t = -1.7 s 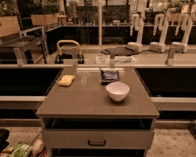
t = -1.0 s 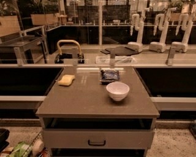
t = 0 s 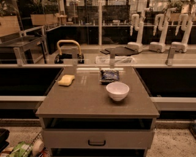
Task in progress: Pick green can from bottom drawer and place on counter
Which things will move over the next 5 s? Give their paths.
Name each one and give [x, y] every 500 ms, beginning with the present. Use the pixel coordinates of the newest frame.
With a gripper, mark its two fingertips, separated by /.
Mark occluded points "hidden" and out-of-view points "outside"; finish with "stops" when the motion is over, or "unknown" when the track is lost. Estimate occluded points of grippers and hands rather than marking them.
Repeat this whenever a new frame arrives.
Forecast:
green can: hidden hidden hidden hidden hidden [100, 148] [85, 129] [64, 102] [55, 88] [48, 93] [44, 95]
robot gripper with yellow fingers: outside outside outside outside outside [89, 148]/[97, 133] [74, 128]/[85, 115] [51, 99]/[65, 89] [42, 84]/[55, 77] [36, 90]/[48, 83] [33, 92]/[45, 85]

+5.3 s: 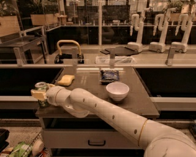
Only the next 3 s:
robot gripper with yellow fingers: [32, 93]/[44, 86] [31, 94]/[45, 85] [30, 94]/[47, 85] [25, 99]/[53, 83] [24, 98]/[56, 81] [21, 83]/[53, 68] [33, 71]/[63, 55]

